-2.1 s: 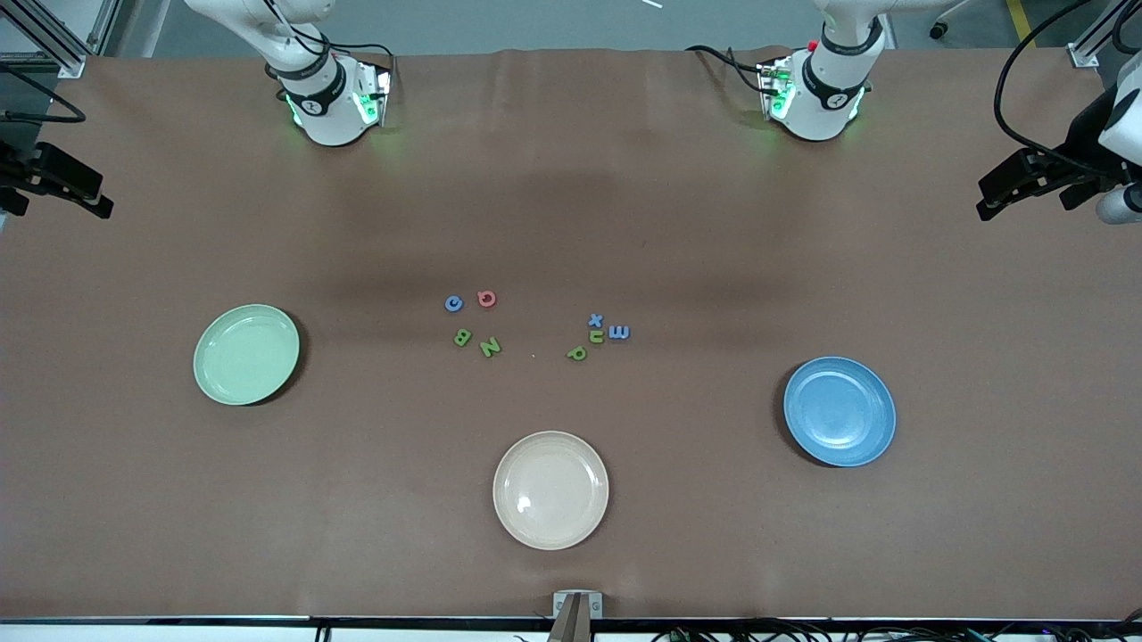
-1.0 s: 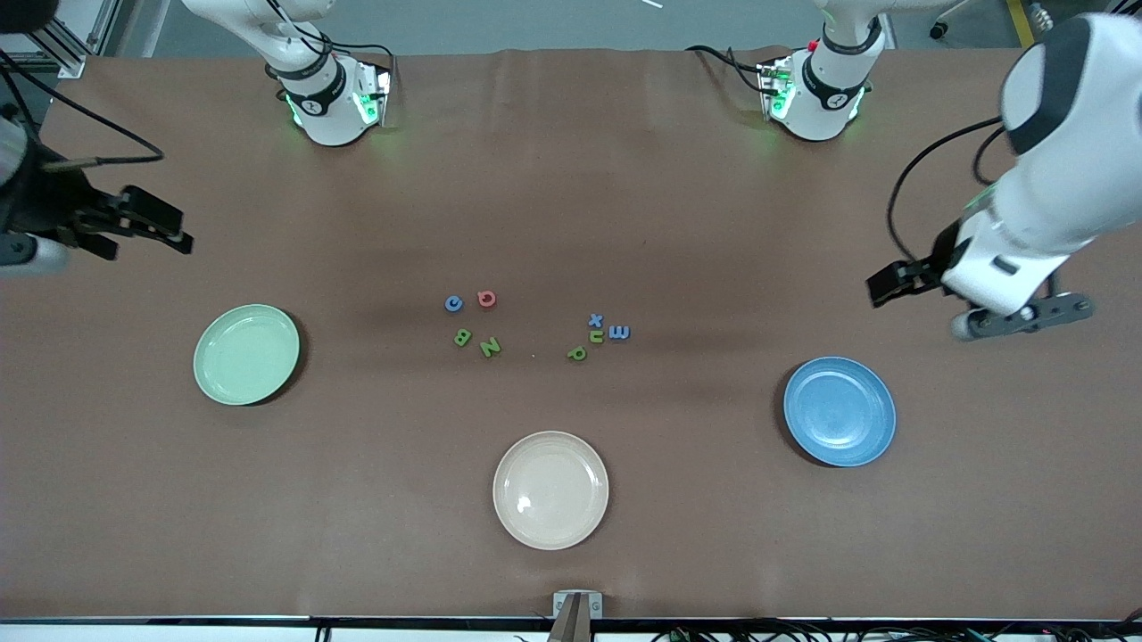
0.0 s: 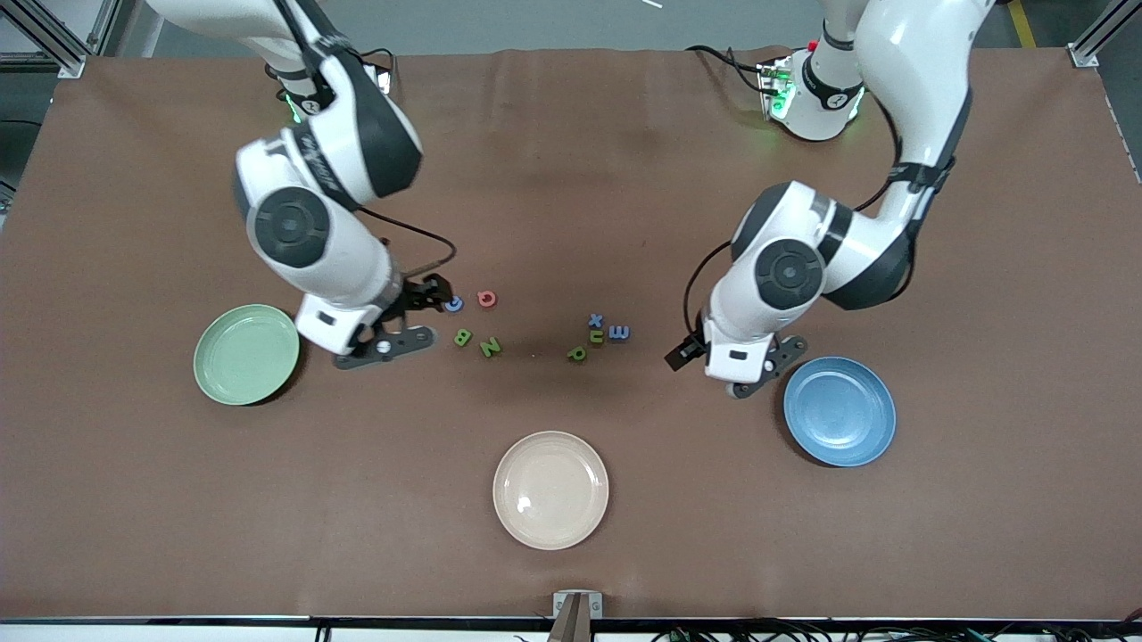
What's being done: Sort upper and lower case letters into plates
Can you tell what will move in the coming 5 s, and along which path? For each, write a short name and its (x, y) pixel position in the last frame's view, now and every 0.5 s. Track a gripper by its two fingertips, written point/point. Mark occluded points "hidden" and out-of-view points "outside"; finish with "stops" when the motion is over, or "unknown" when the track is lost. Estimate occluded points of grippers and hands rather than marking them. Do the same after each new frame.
green letter N: (489, 346) (489, 346) (489, 346) (489, 346) (489, 346) (489, 346) hidden hidden (260, 330) stops
robot's left gripper: (677, 359)/(718, 327) (635, 355)/(661, 315) (619, 350)/(633, 309) (618, 350)/(626, 313) (617, 347)/(622, 322) (620, 345)/(622, 332) (673, 394)/(677, 382) (771, 410)/(777, 397) (837, 409)/(844, 397) (817, 407)/(832, 381) (696, 381)/(723, 342)
robot's right gripper: (381, 322)/(438, 306) (439, 349)/(486, 332) (473, 359)/(514, 342) (478, 357)/(508, 344) (480, 356)/(498, 349) (466, 349)/(481, 343) (309, 347)/(326, 338) (239, 352)/(253, 342) (254, 346)/(267, 335) stops

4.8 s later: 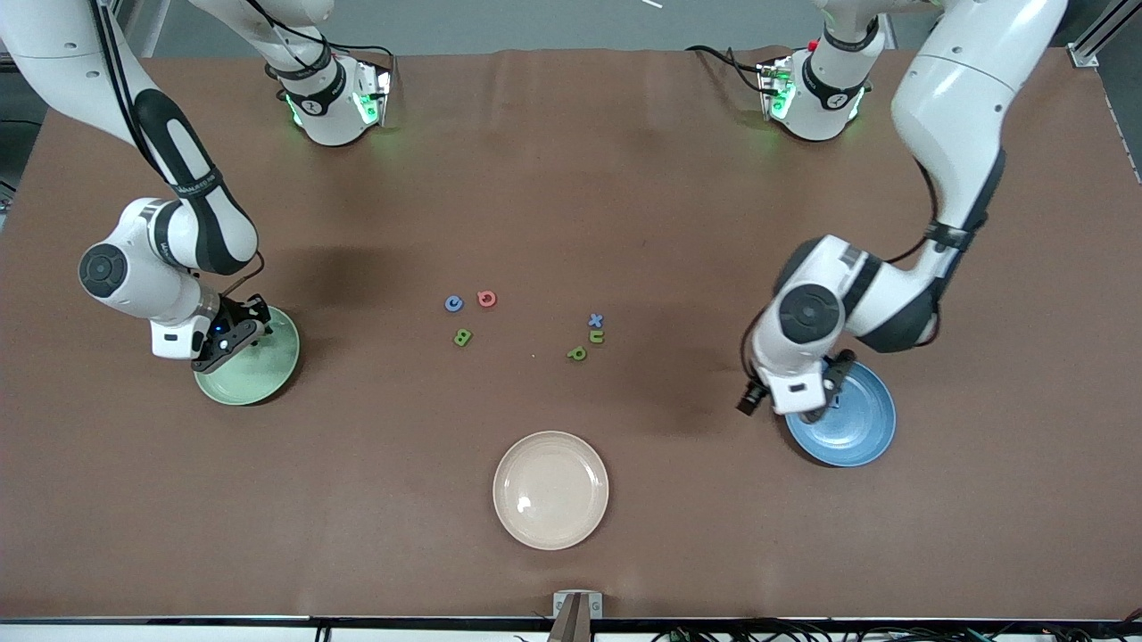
green letter B: (462, 337) (462, 337) (462, 337) (462, 337) (462, 337) (462, 337) (462, 337) (462, 337) (462, 337) (462, 338) (432, 340)
robot's left gripper: (746, 401)/(771, 360) (646, 356)/(678, 322) (595, 336)/(629, 308) (578, 320)/(612, 301) (579, 318)/(610, 304) (581, 319)/(611, 310) (583, 319)/(609, 311) (584, 321)/(609, 313) (586, 321)/(608, 315) (594, 326)/(606, 323) (656, 355)/(669, 349)
robot's right gripper: (253, 341)/(266, 330) (236, 346)/(266, 324) (197, 342)/(236, 319) (310, 315)/(359, 315) (346, 325)/(394, 337) (371, 319)/(419, 330) (435, 313)/(476, 330) (452, 323)/(485, 339) (457, 328)/(478, 339) stops

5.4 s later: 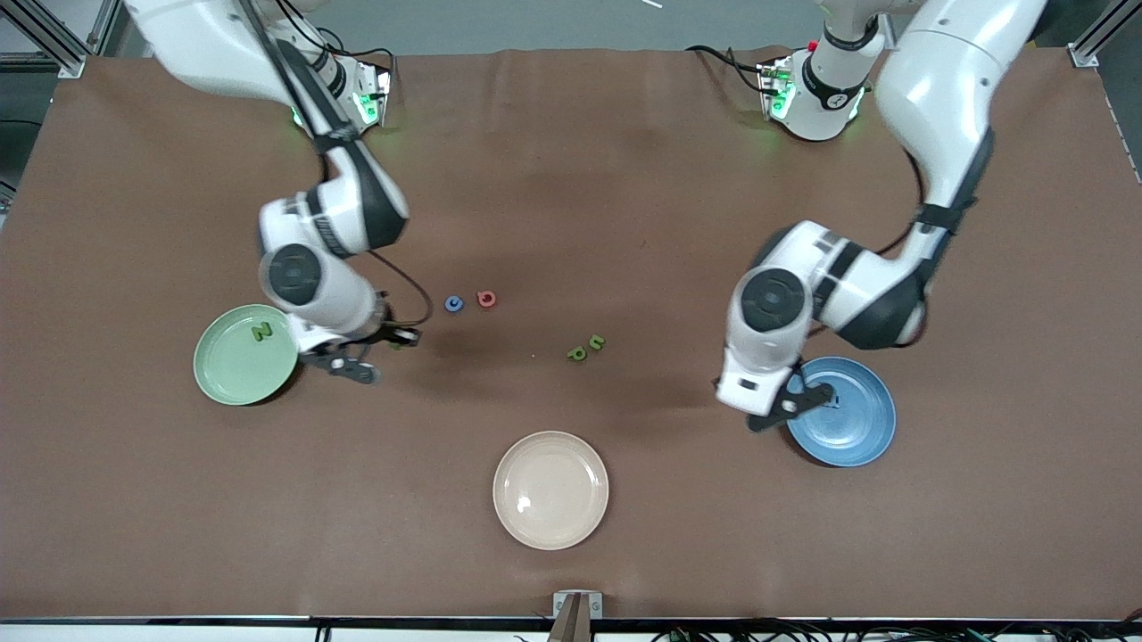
green letter B: (400, 341) (267, 346) (278, 350) stops
robot's left gripper: (745, 390)/(758, 385) (838, 400)/(851, 395) (845, 400)/(869, 388) (778, 401)/(821, 374) (657, 371)/(695, 340) (592, 361)/(621, 329) (581, 361)/(602, 333) (586, 364)/(605, 339) (592, 360)/(608, 335) (590, 354)/(604, 332) (593, 349)/(603, 333)
robot's right gripper: (396, 336)/(409, 340) (253, 350)/(267, 349) (272, 353)/(285, 352) (274, 354)/(292, 352) (220, 344)/(268, 336) (283, 303)/(336, 307) (381, 288)/(427, 308) (421, 284)/(459, 308) (429, 293)/(465, 315) (436, 294)/(464, 311) (441, 295)/(464, 308)

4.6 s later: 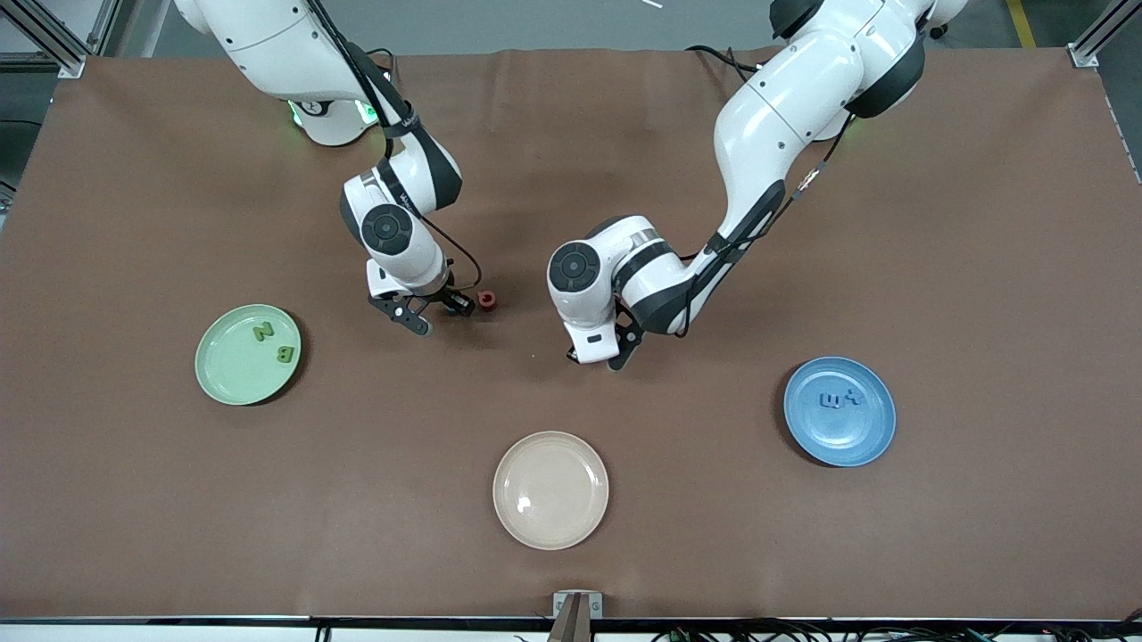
blue letter G: (453, 303) (453, 305) (453, 305) (452, 302) (369, 304) (246, 316) (222, 333) (216, 350) (222, 353) stops
robot's left gripper: (591, 353)/(604, 332) (594, 348)/(602, 335) (608, 353)/(614, 342) (679, 369)/(686, 356) (767, 395)/(775, 383) (832, 404)/(841, 392) (870, 405)/(879, 394) (891, 397)/(901, 387) (884, 400)/(894, 390) (872, 408)/(898, 385) (808, 407)/(846, 374)
robot's right gripper: (437, 294)/(463, 310) (443, 295)/(464, 308) (447, 297)/(464, 307) (449, 298)/(463, 306) (376, 294)/(393, 300) (241, 313)/(259, 315) (217, 334)/(235, 334) (209, 351)/(226, 349) (215, 353)/(231, 351) (197, 359)/(236, 355) (232, 334)/(284, 334)

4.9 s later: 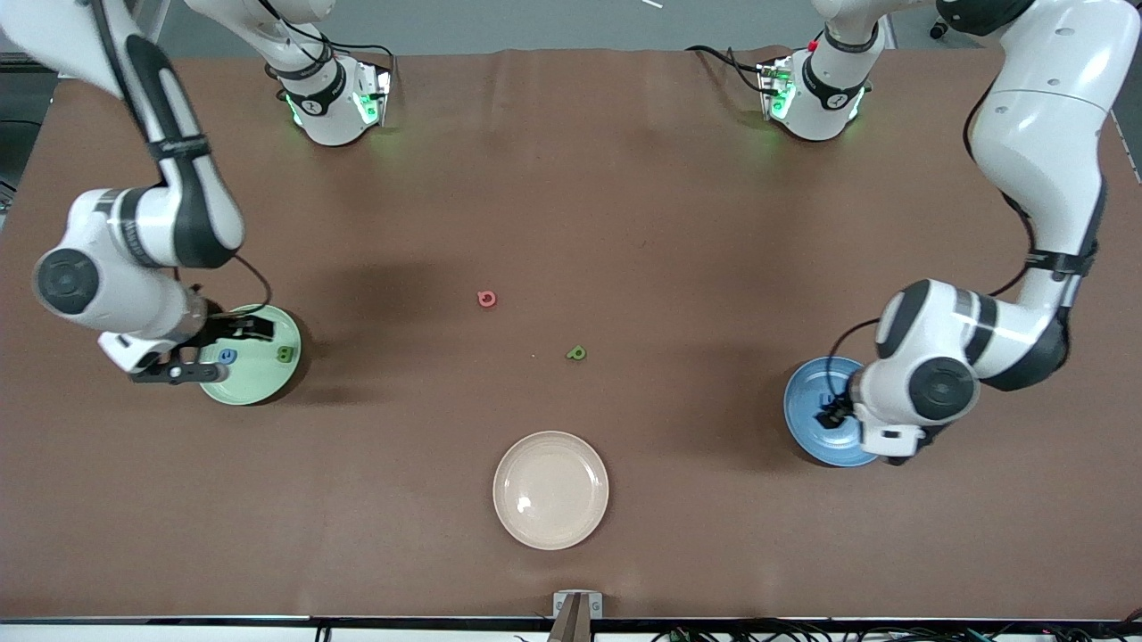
red letter Q: (485, 298) (485, 298) (485, 298) (485, 298) (485, 298) (485, 298) (485, 298) (485, 298) (430, 311) (332, 335) (253, 358)
robot's left gripper: (827, 410)/(864, 377) (692, 376)/(729, 342) (610, 370)/(641, 336) (582, 370)/(598, 338) (573, 367)/(588, 336) (572, 364)/(585, 340) (575, 360)/(582, 348) (579, 362)/(585, 349) (638, 404)/(643, 390) (709, 410)/(715, 395) (754, 407)/(761, 393)
robot's right gripper: (215, 339)/(266, 337) (374, 301)/(423, 308) (448, 294)/(492, 306) (459, 292)/(500, 305) (463, 291)/(499, 303) (468, 293)/(500, 303) (476, 296)/(496, 302) (477, 296)/(496, 302) (442, 296)/(462, 301) (322, 331)/(344, 333) (243, 357)/(265, 355)

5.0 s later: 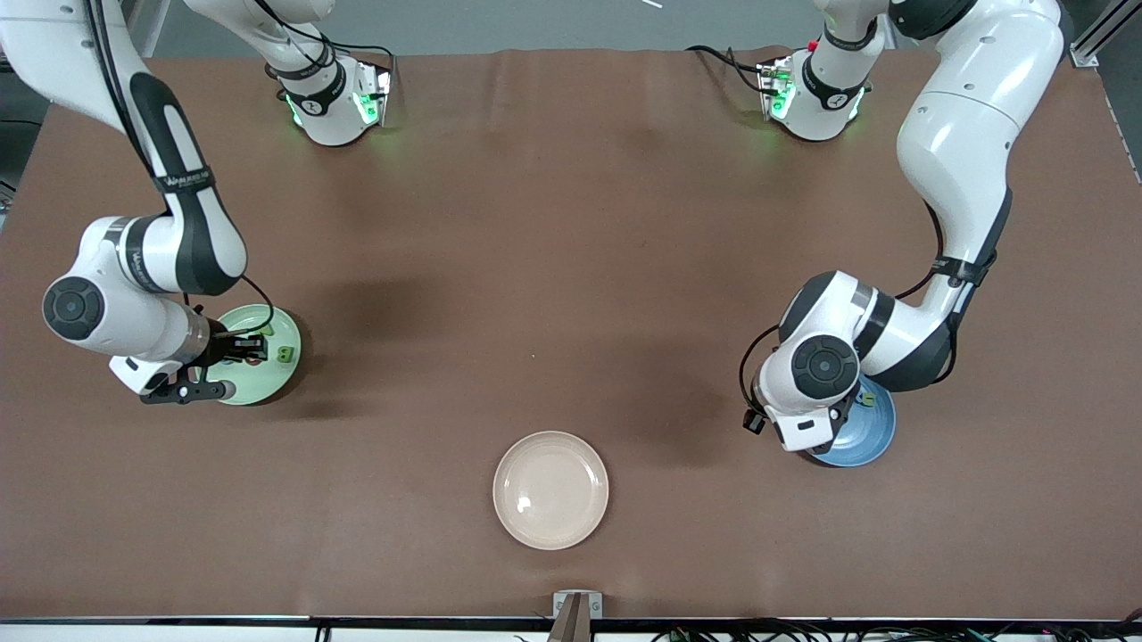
robot's left gripper: (754, 407)/(761, 393) (791, 398)/(799, 385) (822, 393)/(831, 380) (831, 390)/(840, 377) (831, 389)/(841, 376) (838, 389)/(848, 376) (832, 401)/(857, 367) (803, 408)/(839, 370) (842, 395)/(895, 366) (910, 357)/(977, 332) (944, 299)/(1026, 285)
robot's right gripper: (242, 357)/(264, 355) (238, 368)/(259, 366) (240, 377)/(260, 374) (233, 379)/(267, 373) (203, 350)/(254, 346) (182, 274)/(243, 273) (99, 209)/(173, 210) (47, 199)/(126, 201) (27, 199)/(107, 201) (24, 200)/(105, 202) (34, 212)/(108, 211)

